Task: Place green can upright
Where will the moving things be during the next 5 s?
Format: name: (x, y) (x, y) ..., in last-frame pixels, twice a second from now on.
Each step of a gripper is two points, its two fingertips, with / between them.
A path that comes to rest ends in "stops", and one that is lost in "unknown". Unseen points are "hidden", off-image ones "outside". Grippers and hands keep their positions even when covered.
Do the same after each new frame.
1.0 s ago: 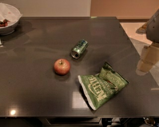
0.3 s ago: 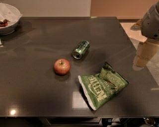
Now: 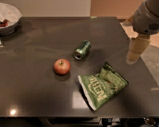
robot gripper: (123, 25)/(130, 63) (109, 21)/(119, 57) (96, 20)/(110, 52) (83, 24)/(101, 52) (75, 29)/(97, 53) (70, 33)/(94, 54) (68, 37)/(93, 55) (68, 41)/(92, 55) (68, 44)/(91, 56) (71, 46)/(89, 55) (74, 47)/(86, 54)

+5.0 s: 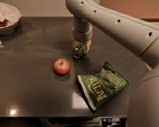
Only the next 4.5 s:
green soda can: (82, 49) (83, 46) (82, 44) (81, 43) (81, 43) (81, 44) (81, 46) (80, 47) stops
robot gripper: (74, 47)/(86, 54) (75, 43)/(86, 51) (76, 40)/(85, 49) (76, 38)/(83, 48) (77, 39)/(82, 48) (78, 39)/(81, 49) (78, 40)/(80, 50) (77, 41)/(79, 51) stops

